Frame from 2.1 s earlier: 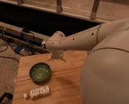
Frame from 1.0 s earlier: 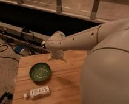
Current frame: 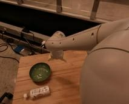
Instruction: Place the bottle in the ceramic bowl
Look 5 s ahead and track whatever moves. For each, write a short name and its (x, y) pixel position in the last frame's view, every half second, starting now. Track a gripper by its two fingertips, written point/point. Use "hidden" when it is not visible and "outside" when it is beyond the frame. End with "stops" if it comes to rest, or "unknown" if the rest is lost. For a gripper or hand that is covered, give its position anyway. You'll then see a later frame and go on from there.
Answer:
robot's right gripper: (50, 60)/(65, 60) (49, 63)/(63, 57) (49, 65)/(59, 53) (48, 65)/(56, 52) (46, 70)/(48, 54) (50, 69)/(54, 54) (50, 69)/(54, 54) (50, 76)/(55, 60) (44, 80)/(47, 64) (44, 80)/(47, 64) (43, 86)/(45, 70)

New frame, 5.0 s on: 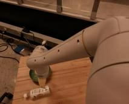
plastic bottle with white label: (38, 93) (38, 93) (38, 93) (38, 93) (38, 93) (38, 93) (38, 93) (38, 93) (38, 93) (39, 94) (42, 93)
robot's right gripper: (43, 86)/(45, 70) (44, 95)/(46, 77) (44, 95)/(46, 78) (44, 96)/(46, 80) (43, 99)/(45, 83) (42, 100)/(43, 84) (41, 100)/(43, 84) (41, 101)/(42, 86) (40, 100)/(41, 89) (41, 96)/(41, 93) (44, 95)/(45, 92)

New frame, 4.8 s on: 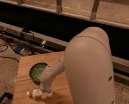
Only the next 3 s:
plastic bottle with white label: (40, 93) (44, 92) (43, 84) (42, 75) (41, 67) (42, 68) (44, 70)
robot's right gripper: (43, 95)/(43, 93) (47, 94)/(47, 91) (50, 84)/(50, 82) (48, 73)/(48, 71) (43, 69)/(43, 66) (43, 73)/(44, 62) (43, 74)/(44, 62)

